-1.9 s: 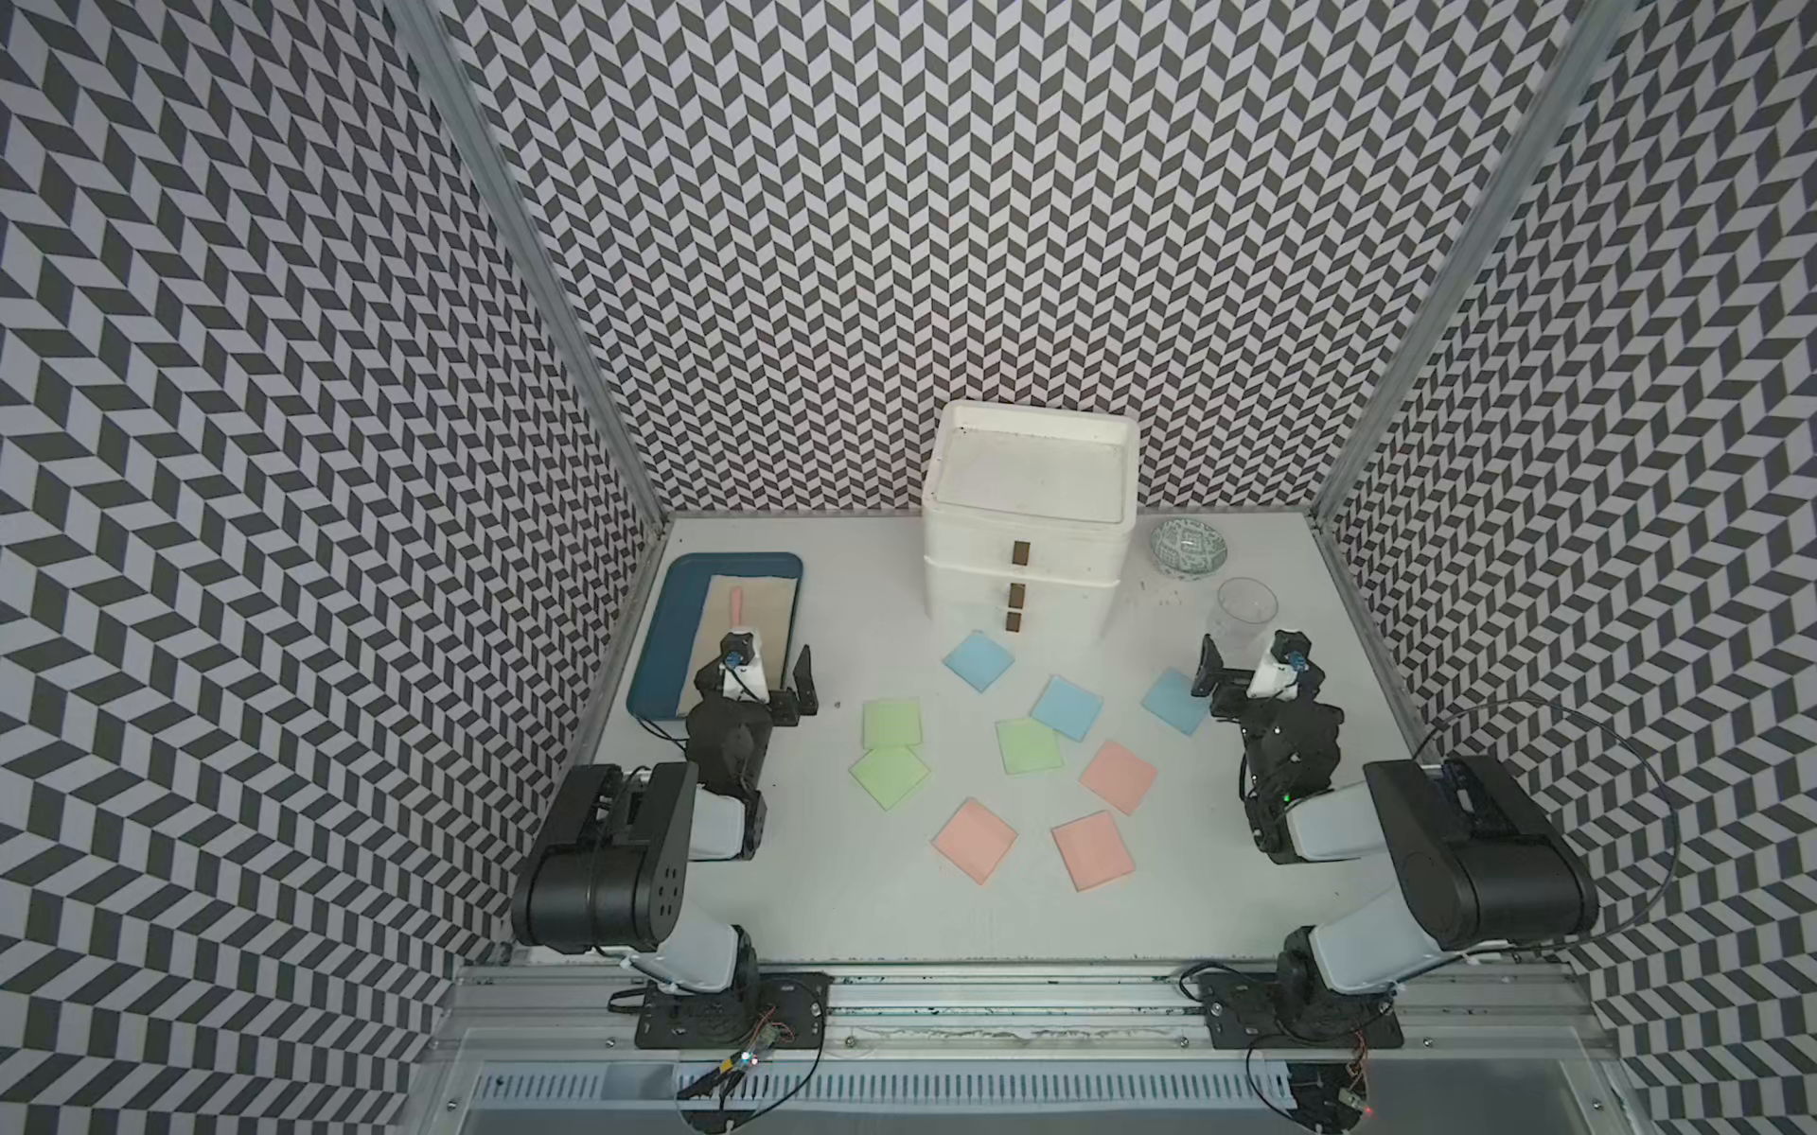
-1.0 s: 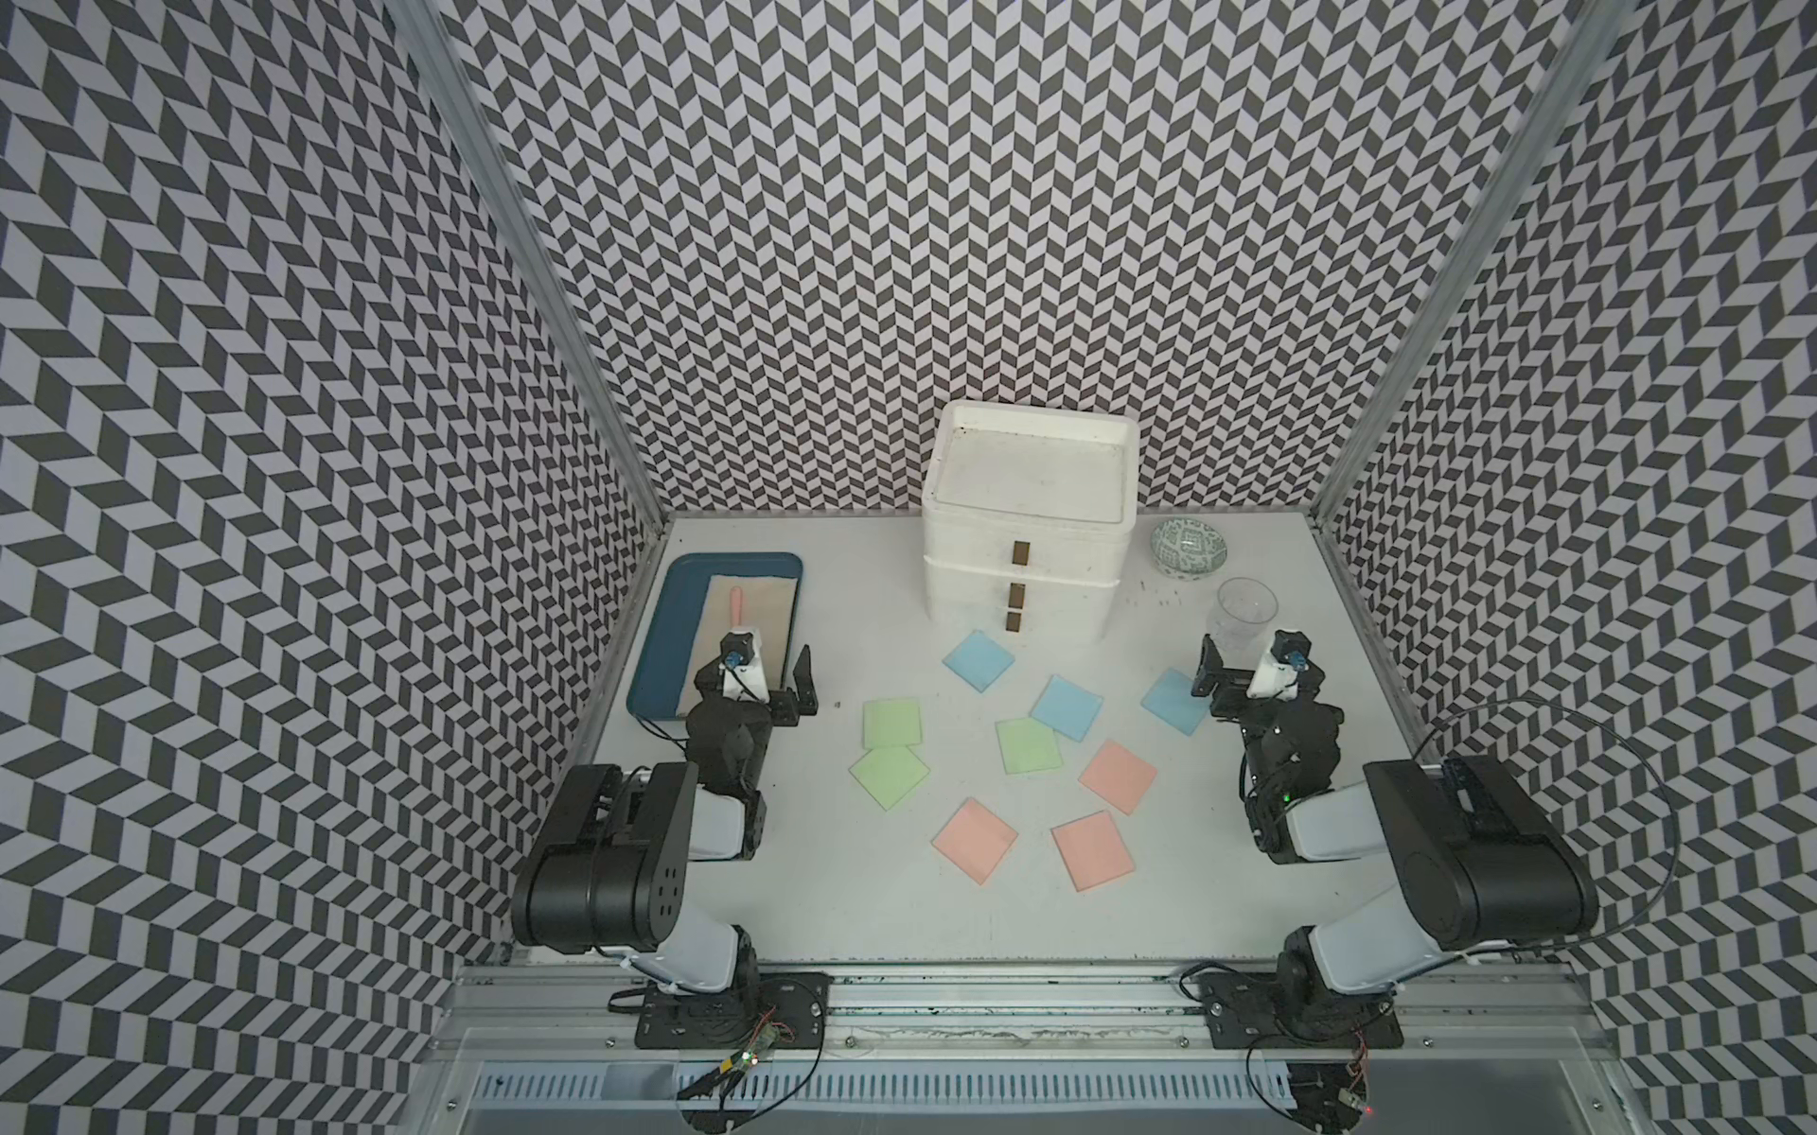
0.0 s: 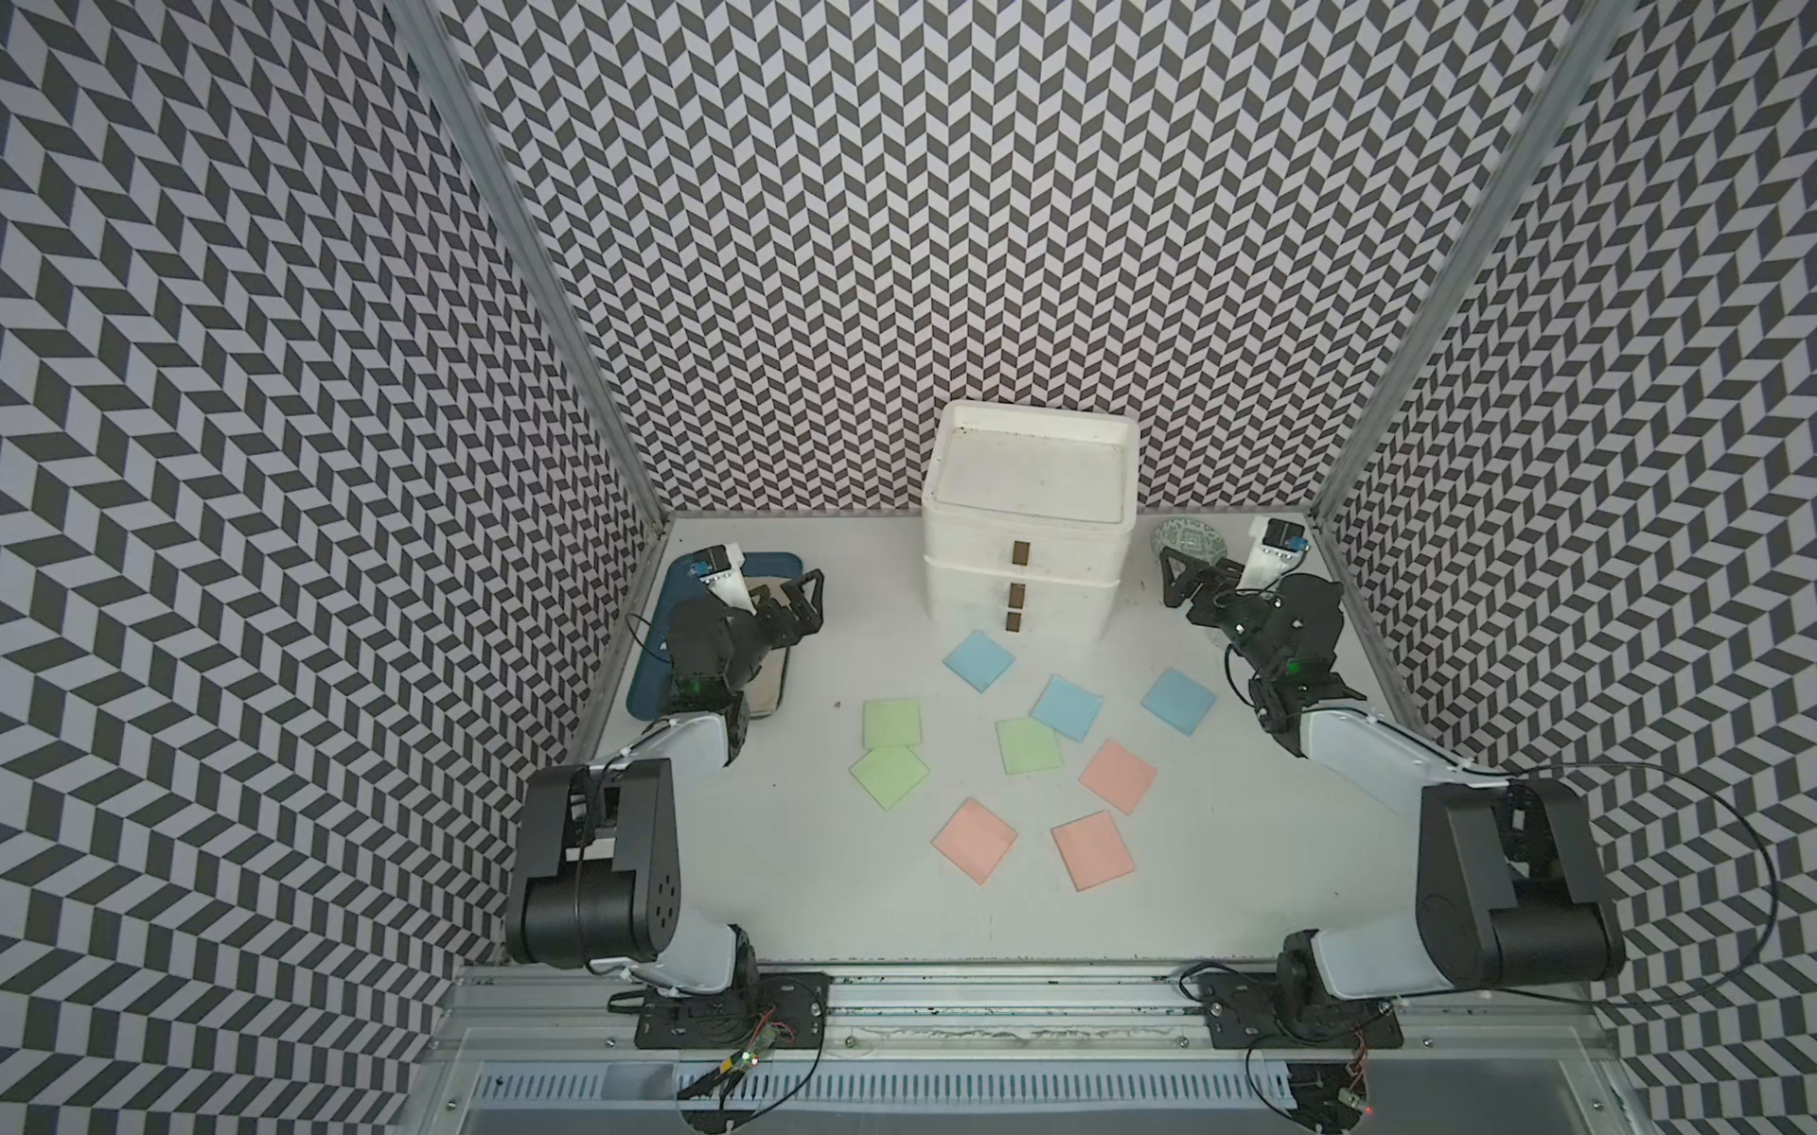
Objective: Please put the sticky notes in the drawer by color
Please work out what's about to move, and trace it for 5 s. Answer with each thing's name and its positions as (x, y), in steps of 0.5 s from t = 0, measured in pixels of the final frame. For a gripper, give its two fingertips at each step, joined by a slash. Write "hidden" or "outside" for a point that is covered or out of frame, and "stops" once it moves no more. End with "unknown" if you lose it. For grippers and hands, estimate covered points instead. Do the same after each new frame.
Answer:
white drawer with brown handle: (1019, 593) (1019, 593) (1019, 593) (1023, 613) stops
blue sticky note pad: (980, 661) (980, 661) (980, 661) (982, 691) (985, 721) stops
robot's left gripper: (771, 588)/(821, 574) (839, 490)/(867, 470) (902, 456)/(922, 437) (909, 503)/(930, 480) (898, 500)/(926, 482) (867, 522)/(909, 509) (906, 548)/(947, 539) stops
robot's right gripper: (1167, 550)/(1219, 563) (1154, 478)/(1166, 495) (1136, 456)/(1145, 476) (1121, 455)/(1130, 474) (1093, 509)/(1107, 527) (1138, 570)/(1170, 582) (1060, 691)/(1096, 689) (1019, 657)/(1047, 653) stops

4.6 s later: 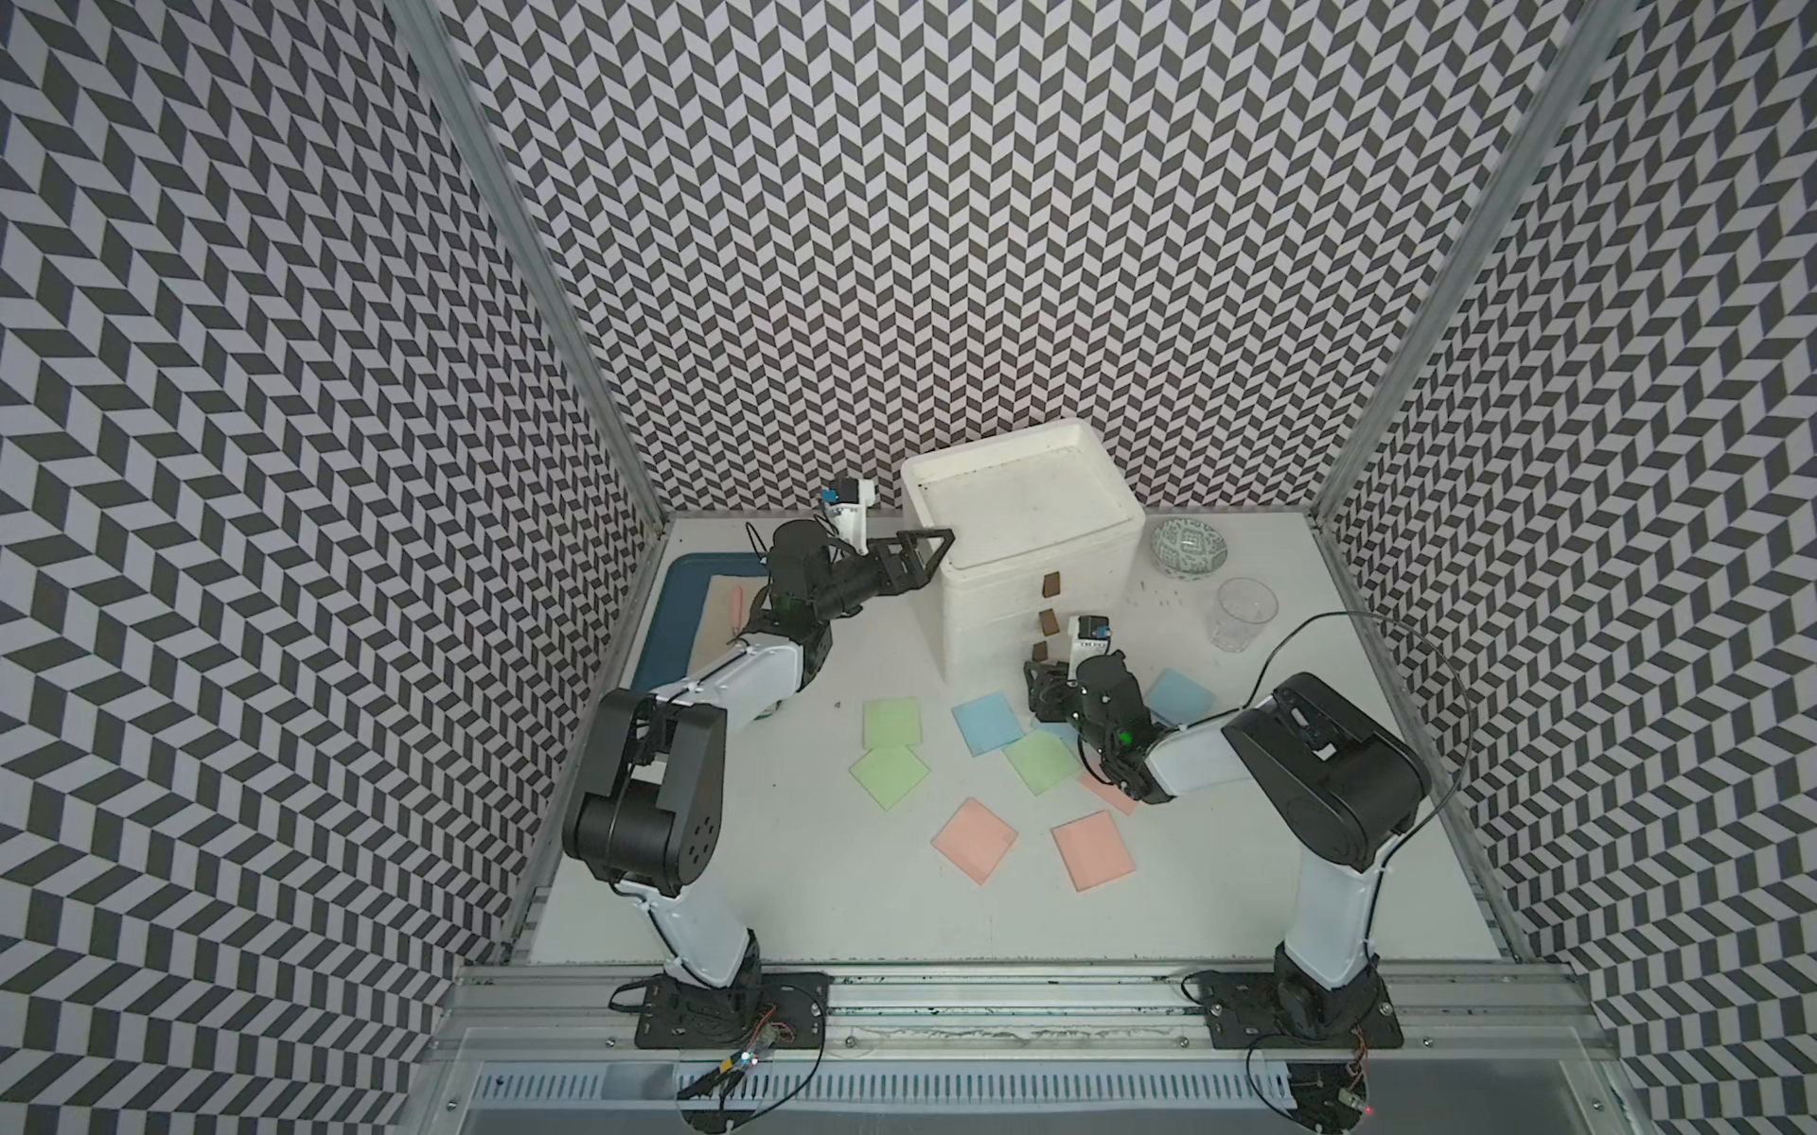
white drawer with brown handle: (1025, 624) (1025, 621) (1025, 618) (1025, 616) (1025, 615) (1025, 613) (1033, 629) (1048, 656) stops
blue sticky note pad: (1065, 712) (1065, 712) (1065, 712) (1065, 712) (1065, 712) (1065, 712) (1070, 722) (1082, 748) stops
blue sticky note pad: (985, 721) (985, 721) (985, 721) (985, 721) (985, 721) (985, 721) (991, 733) (1005, 763) stops
green sticky note pad: (1042, 760) (1042, 760) (1042, 760) (1042, 760) (1042, 760) (1042, 760) (1049, 772) (1066, 802) stops
pink sticky note pad: (1116, 775) (1116, 775) (1116, 775) (1116, 775) (1116, 775) (1116, 775) (1122, 779) (1138, 790) stops
robot's left gripper: (912, 542)/(951, 535) (911, 542)/(948, 536) (914, 539)/(949, 533) (916, 536)/(950, 530) (915, 537)/(950, 531) (915, 537)/(950, 531) (915, 537)/(950, 531) (916, 535)/(951, 530) (916, 536)/(951, 529) (900, 559)/(942, 551) (854, 592)/(901, 577)
robot's right gripper: (1026, 665)/(1057, 666) (1028, 654)/(1043, 655) (1064, 688)/(1066, 688) (1025, 659)/(1052, 657) (1027, 641)/(1053, 640) (1037, 645)/(1043, 645) (1050, 660)/(1052, 660) (1075, 714)/(1078, 714) (1081, 722)/(1085, 723) (1108, 684)/(1149, 691) (1167, 652)/(1215, 674)

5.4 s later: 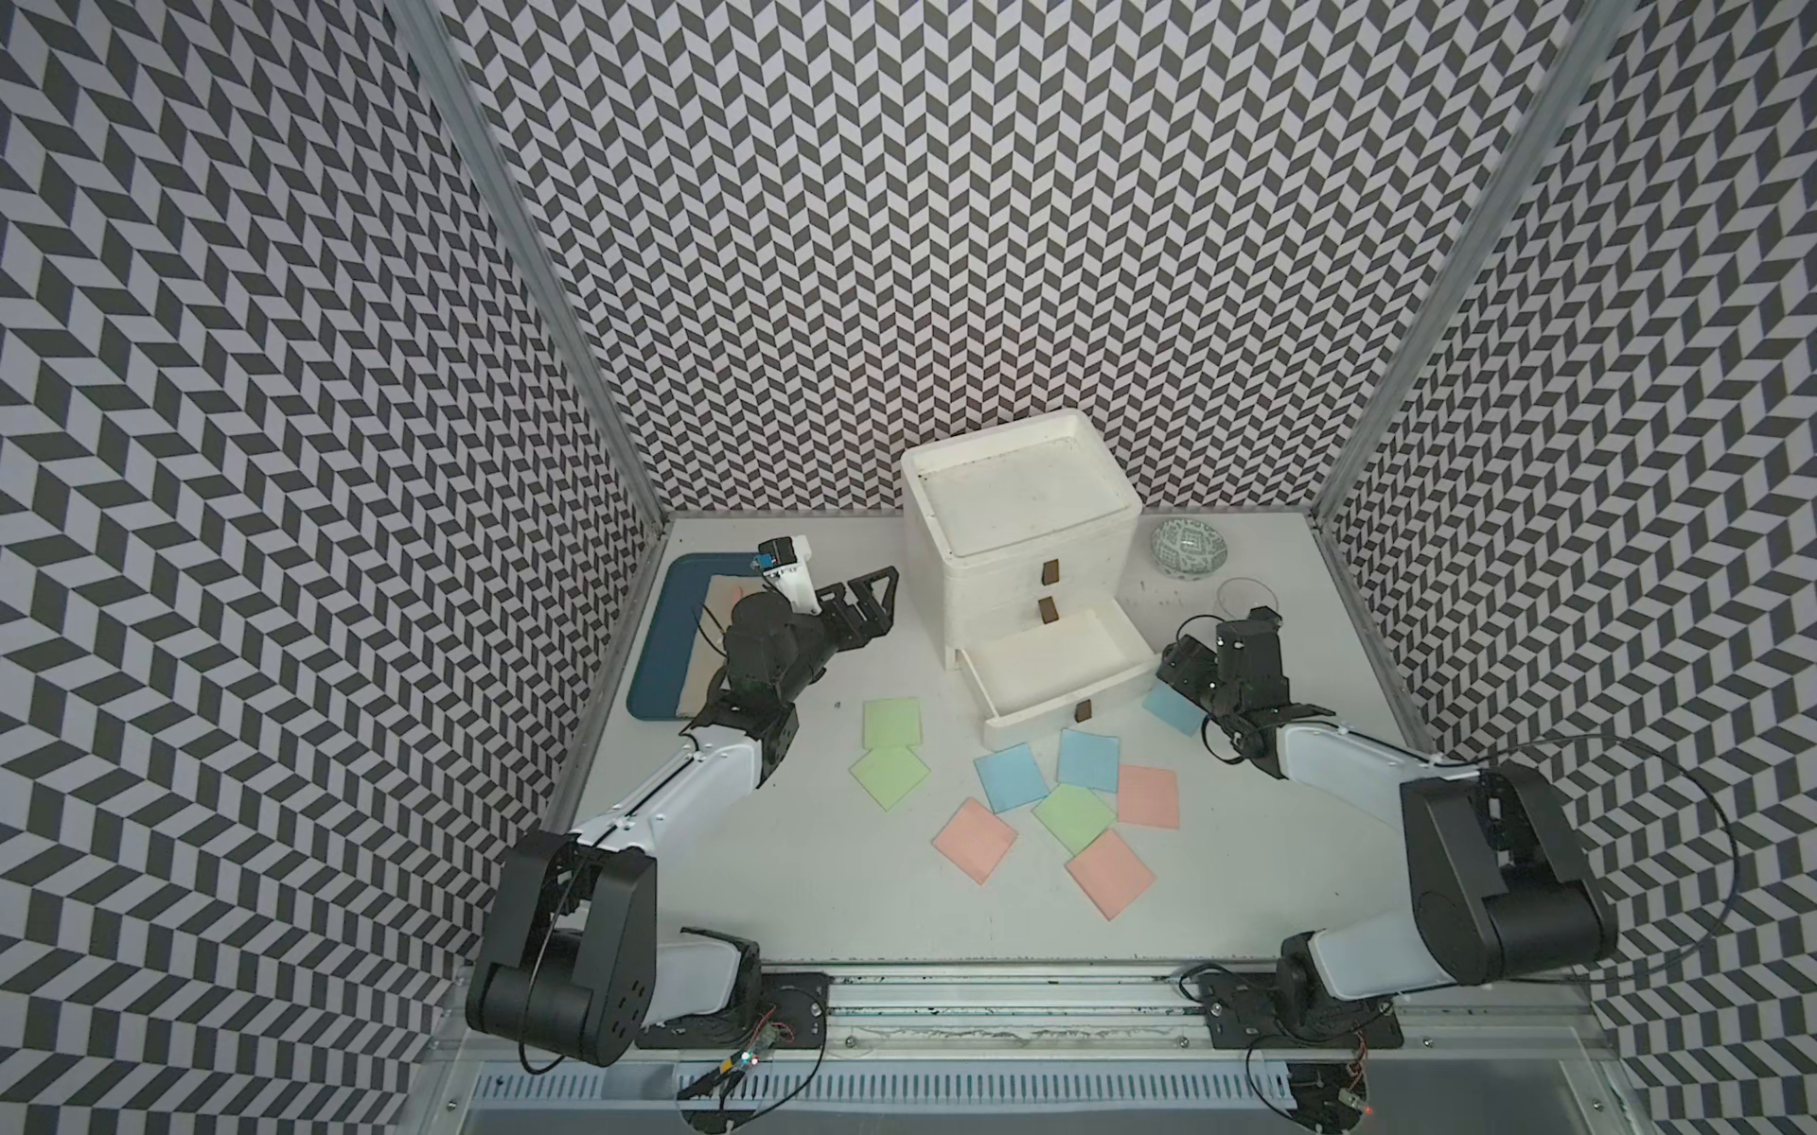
blue sticky note pad: (1178, 701) (1178, 701) (1178, 701) (1178, 701) (1171, 712) (1128, 734) (1119, 742) (1117, 743) (1106, 747) (1088, 756) (1085, 758)
blue sticky note pad: (1087, 760) (1087, 760) (1087, 760) (1087, 760) (1087, 760) (1071, 772) (1067, 775) (1066, 776) (1059, 781) (1043, 799) (1039, 803)
robot's right gripper: (1169, 649)/(1212, 679) (1179, 668)/(1221, 702) (1178, 660)/(1217, 692) (1182, 633)/(1204, 648) (1171, 670)/(1189, 683) (1120, 709)/(1147, 721) (1084, 719)/(1146, 729) (1091, 728)/(1155, 735) (1079, 739)/(1144, 744) (1061, 768)/(1127, 766) (1052, 768)/(1119, 773)

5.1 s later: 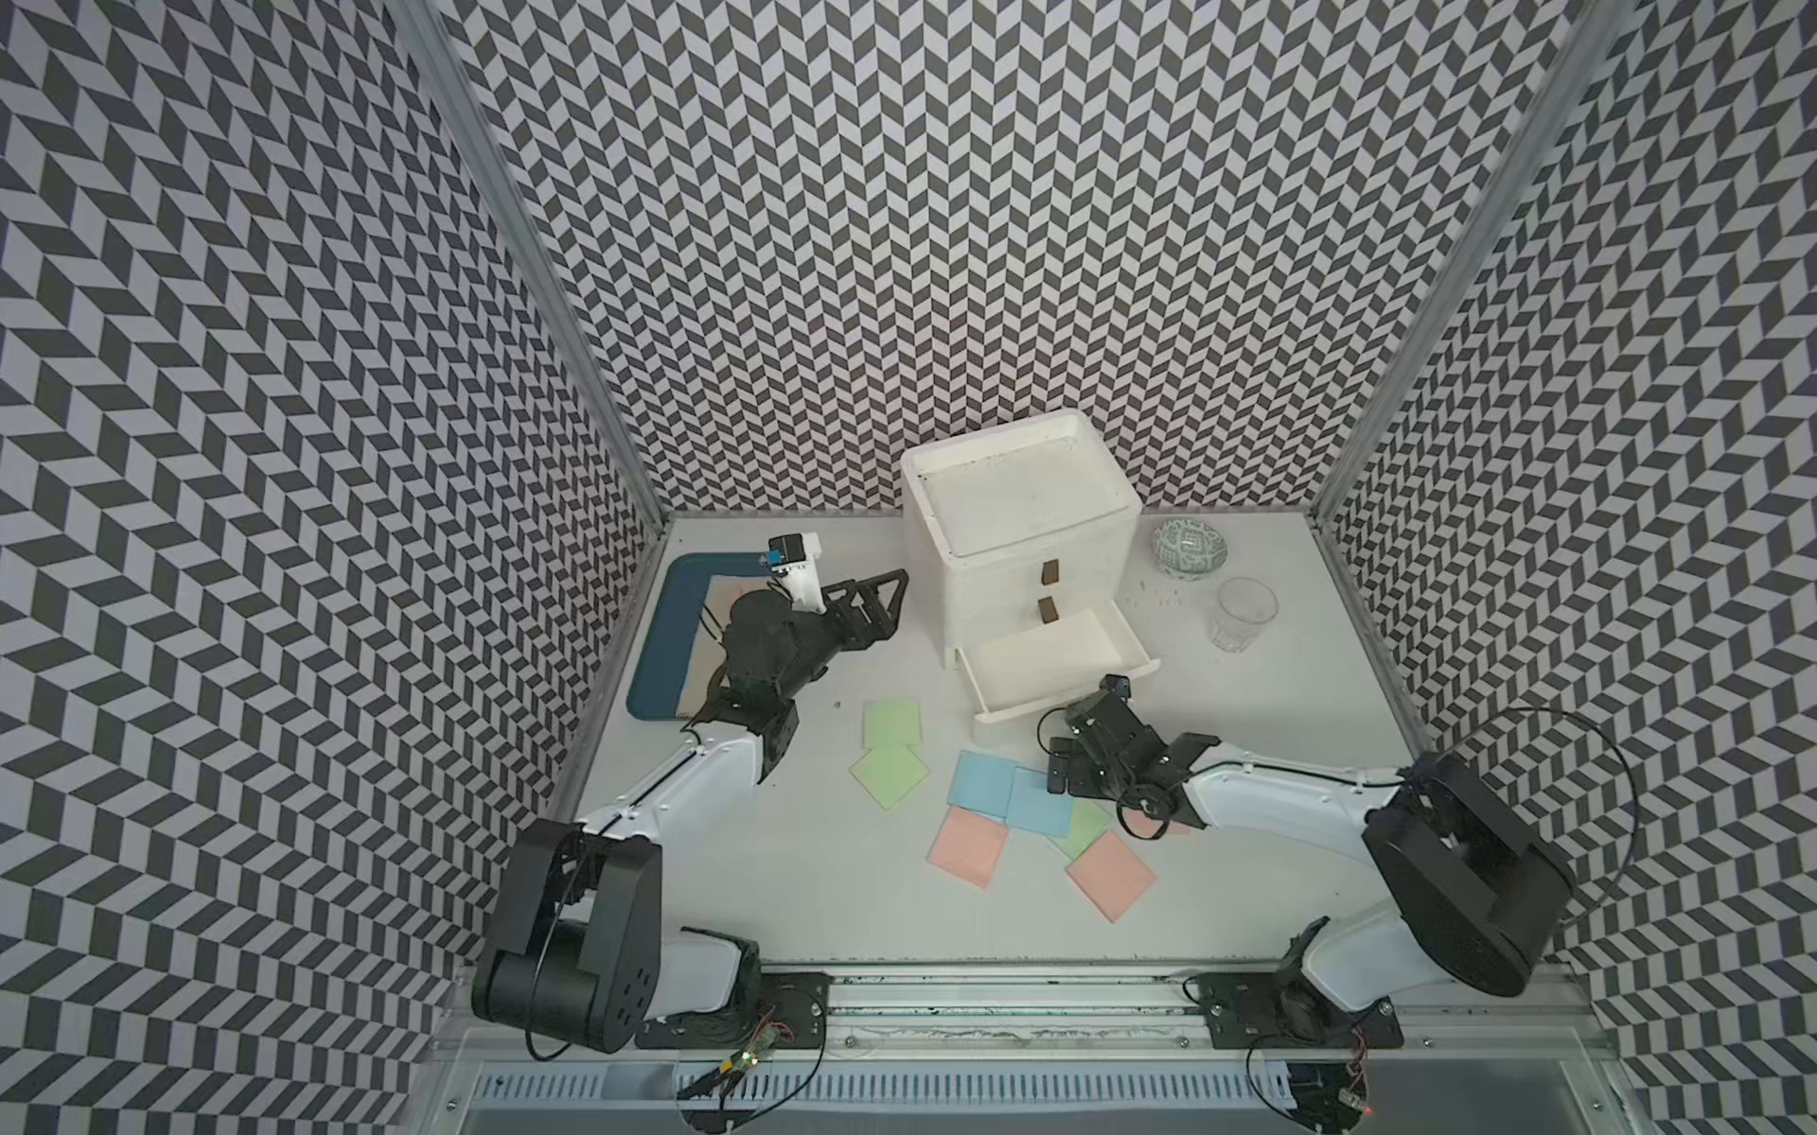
blue sticky note pad: (1085, 758) hidden hidden (1101, 672) (1083, 652) (1059, 627) stops
robot's left gripper: (857, 583)/(905, 575) (857, 581)/(904, 573) (857, 581)/(904, 573) (876, 584)/(923, 578) (996, 618)/(1021, 616) (1051, 622)/(1061, 621) (1054, 624)/(1055, 624) (1024, 611)/(1025, 611) (1033, 624)/(1032, 623) stops
robot's right gripper: (1050, 764)/(1118, 772) (1040, 758)/(1109, 767) (1081, 781)/(1127, 786) (1084, 715)/(1133, 716) (1065, 657)/(1111, 648) (1042, 654)/(1083, 641) (1042, 648)/(1094, 631) (1086, 624)/(1102, 627) (1079, 648)/(1075, 647) stops

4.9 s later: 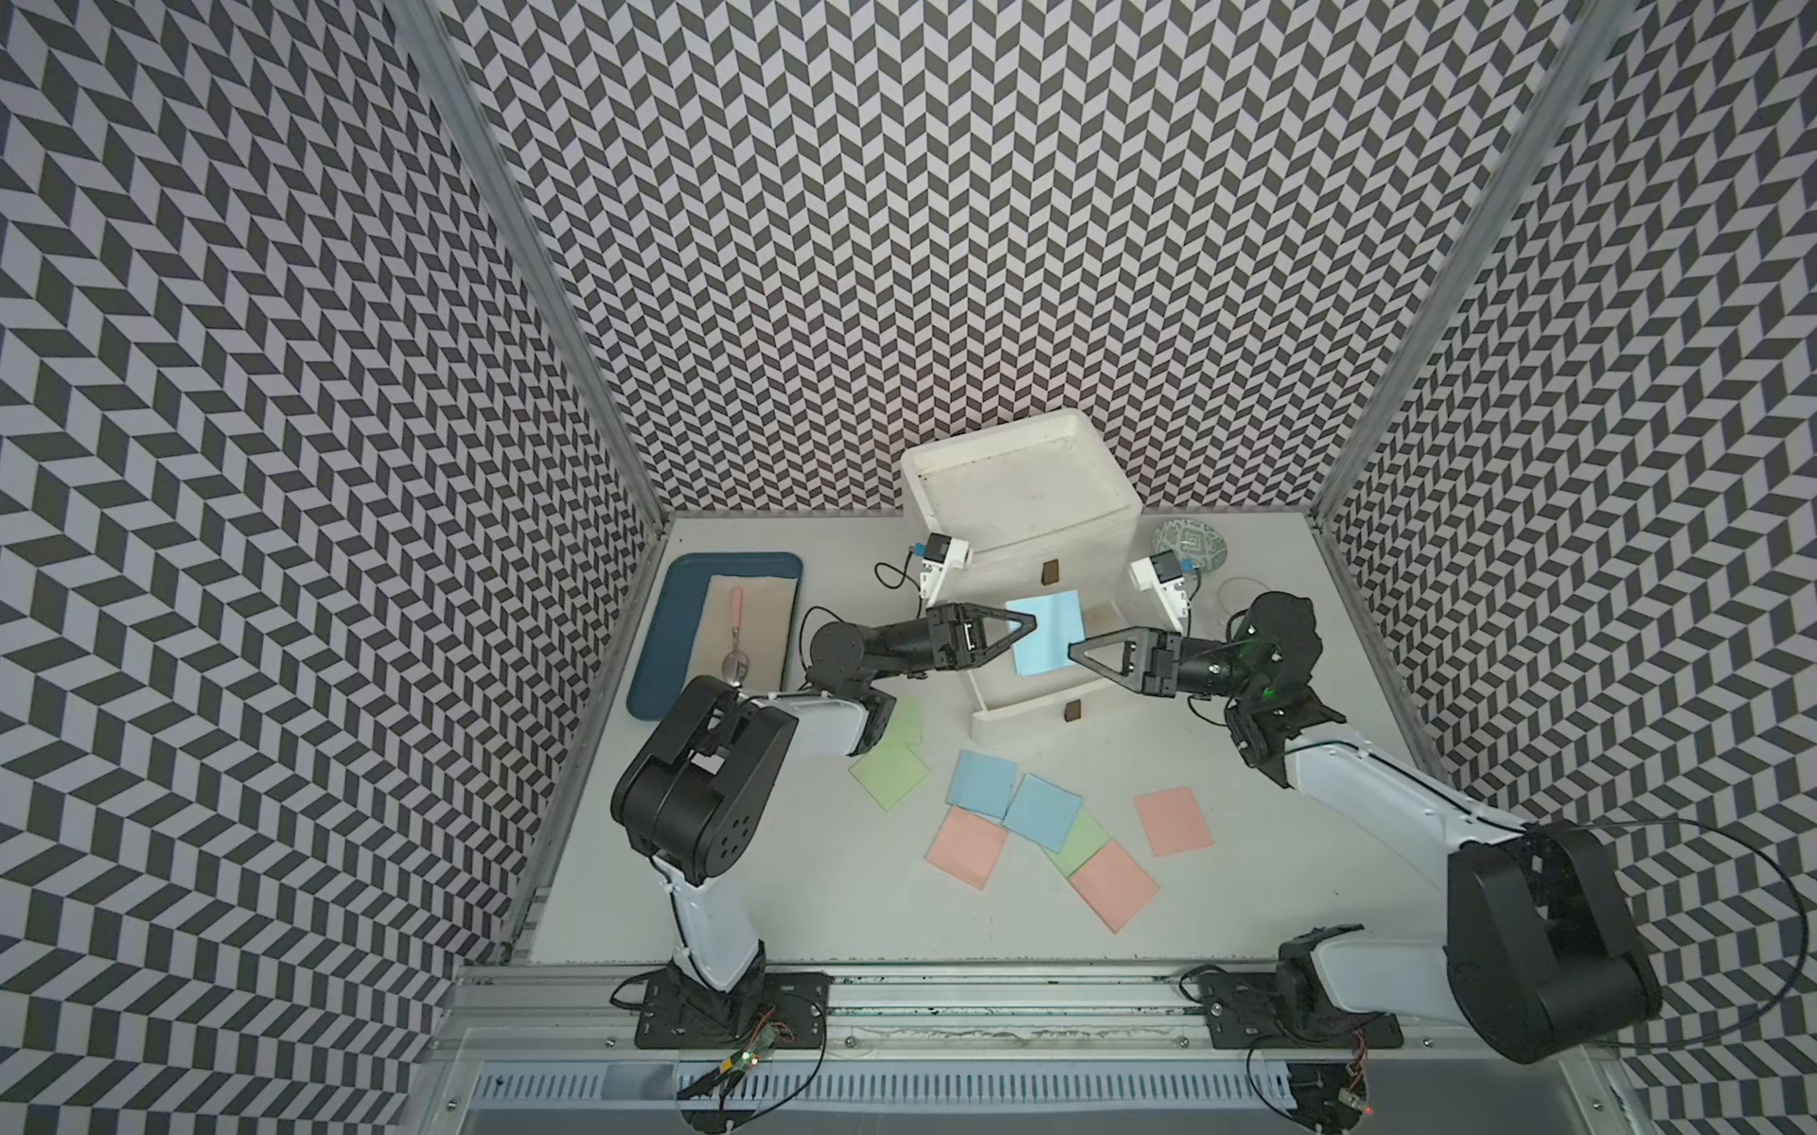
blue sticky note pad: (1045, 633) (1060, 642) (1075, 651) stops
blue sticky note pad: (1042, 812) (1042, 812) (1042, 812) (1042, 812) (1042, 812) (1042, 812) (1042, 812) (1042, 812) (1042, 777) (1054, 698) (1044, 719)
robot's left gripper: (1038, 623)/(1035, 622) (988, 606)/(995, 605) (943, 634)/(967, 637) (931, 660)/(956, 666) (929, 672)/(954, 678) (926, 671)/(955, 678) (927, 671)/(955, 679) (927, 671)/(956, 679) (937, 675)/(965, 684) (984, 685)/(1001, 699) (1020, 657)/(1030, 659)
robot's right gripper: (1070, 650)/(1068, 650) (1100, 641)/(1102, 643) (1099, 629)/(1108, 636) (1082, 646)/(1113, 648) (1029, 820)/(1085, 783) (1018, 828)/(1073, 786) (1014, 842)/(1069, 796) (1020, 837)/(1071, 797) (1019, 799)/(1067, 767) (1040, 703)/(1092, 681) (1028, 685)/(1076, 661)

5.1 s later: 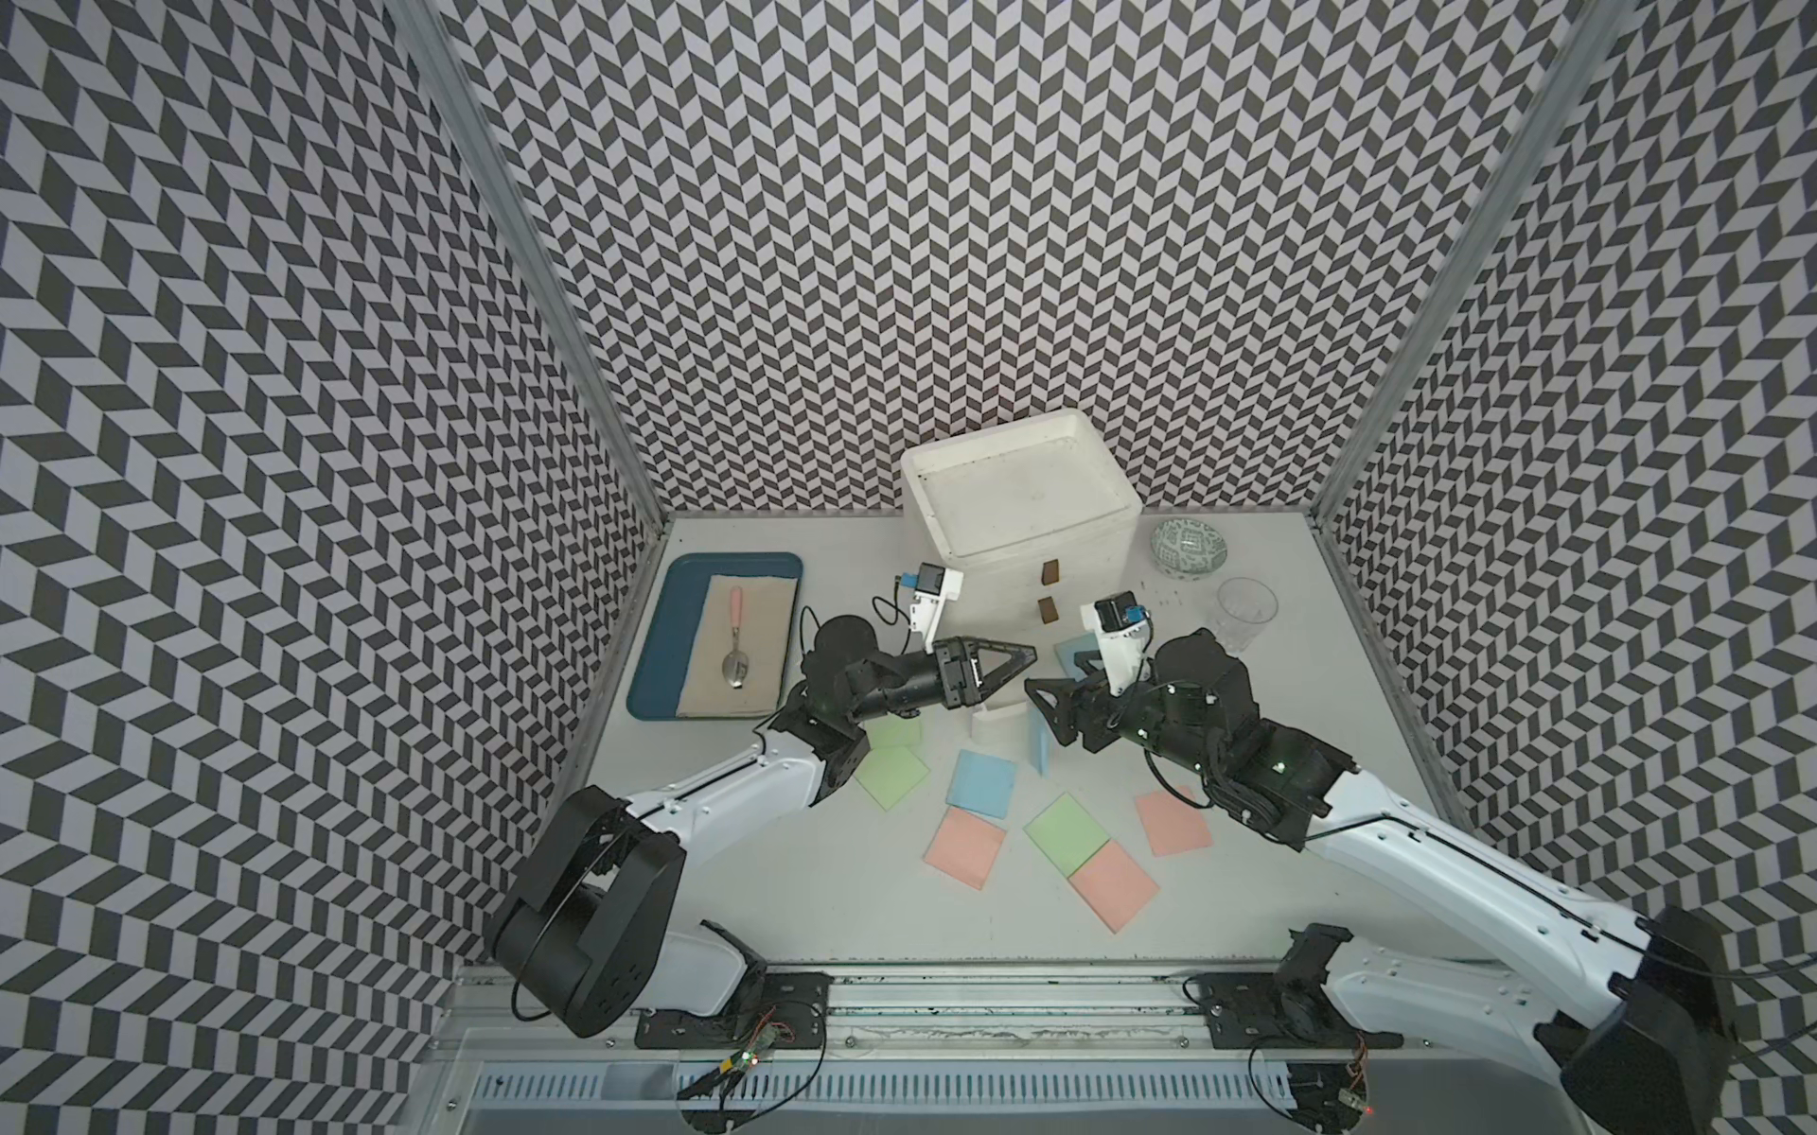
blue sticky note pad: (1039, 738) (1076, 792) hidden hidden (1062, 746) (1050, 695) (1042, 695) (1016, 641) (1028, 647) (1051, 640) (1067, 641)
robot's left gripper: (1025, 652)/(1035, 653) (964, 636)/(983, 634) (953, 653)/(975, 652) (954, 657)/(975, 656) (963, 664)/(983, 665) (1020, 684)/(1033, 690) (1037, 684)/(1038, 685) (993, 630)/(994, 630) (1004, 632)/(1004, 631) (987, 637)/(994, 634) (948, 668)/(968, 670)
robot's right gripper: (1026, 685)/(1073, 660) (1033, 736)/(1087, 718) (1035, 809)/(1100, 792) (1045, 803)/(1100, 788) (1043, 765)/(1089, 753) (1025, 718)/(1067, 701) (1017, 719)/(1060, 698) (1087, 649)/(1116, 651) (1059, 670)/(1056, 669) (1071, 657)/(1071, 658) (1089, 660)/(1091, 661)

